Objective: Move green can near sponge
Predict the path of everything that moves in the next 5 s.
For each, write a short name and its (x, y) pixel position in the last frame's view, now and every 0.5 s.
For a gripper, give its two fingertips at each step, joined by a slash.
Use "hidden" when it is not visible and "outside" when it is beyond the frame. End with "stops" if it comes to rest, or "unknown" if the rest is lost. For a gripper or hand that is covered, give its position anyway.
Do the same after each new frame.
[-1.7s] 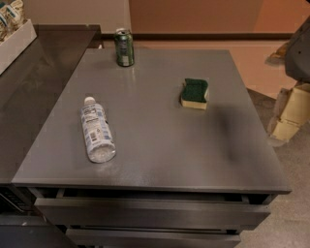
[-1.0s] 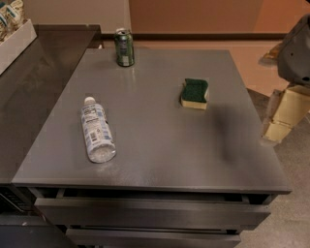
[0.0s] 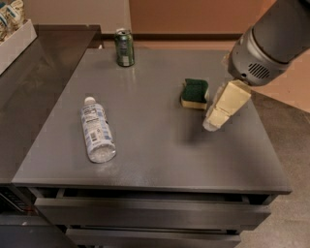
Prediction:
robot gripper: (208, 127)/(224, 62) (185, 111)/(209, 58) (165, 98)/(195, 53) (150, 87)/(184, 48) (140, 76)/(178, 43) (136, 73)/(176, 42) (133, 70)/(171, 41) (129, 66)/(166, 40) (131, 60)/(167, 38) (135, 54)/(169, 36) (135, 48)/(167, 32)

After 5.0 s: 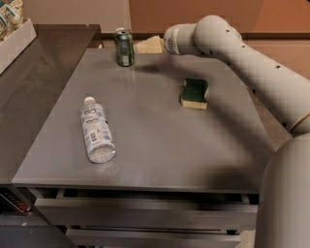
green soda can: (124, 47) (124, 47) (124, 47) (124, 47) (124, 47) (130, 44) (138, 42) (143, 43) (149, 47) (159, 54) (166, 60)
robot gripper: (135, 48)/(167, 32) (129, 47)/(159, 31) (122, 48)/(151, 31) (116, 49)/(144, 32) (113, 49)/(139, 33) (122, 44)/(133, 37) (129, 41)/(140, 35) (133, 42)/(145, 36) (139, 46)/(151, 40) (148, 52)/(161, 46) (156, 58)/(169, 51)

